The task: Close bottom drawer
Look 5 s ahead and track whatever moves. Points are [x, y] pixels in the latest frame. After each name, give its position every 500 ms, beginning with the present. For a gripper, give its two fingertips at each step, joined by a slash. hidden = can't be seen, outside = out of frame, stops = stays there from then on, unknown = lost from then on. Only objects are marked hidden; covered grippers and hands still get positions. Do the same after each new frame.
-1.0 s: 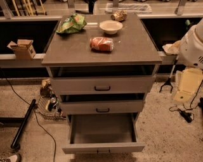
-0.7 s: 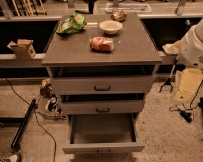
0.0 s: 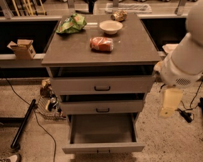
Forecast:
robot gripper with yellow fingers: [154, 68]/[161, 117] [143, 88]/[149, 132] [140, 92]/[147, 135] [135, 105]/[141, 146] [129, 115]/[137, 152] [125, 121]/[132, 155] [123, 124]/[130, 157] [123, 132]/[129, 159] [123, 145]/[125, 159] [123, 150]/[123, 155] [125, 154]/[125, 157]

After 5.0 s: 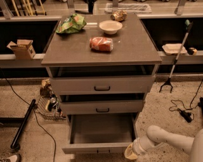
grey drawer with black handle: [103, 134] [103, 134] [103, 134] [103, 133] [103, 132] [103, 130] [103, 127] [102, 124] [102, 123] [102, 122] [102, 120]
robot gripper with yellow fingers: [125, 154]/[125, 157] [128, 156]/[128, 159] [127, 155]/[128, 158] [126, 153]/[127, 156] [124, 152]/[125, 155] [123, 146]/[128, 161] [123, 137]/[131, 161] [121, 134]/[127, 154] [120, 134]/[122, 145] [120, 133]/[121, 138] [120, 127]/[123, 141]

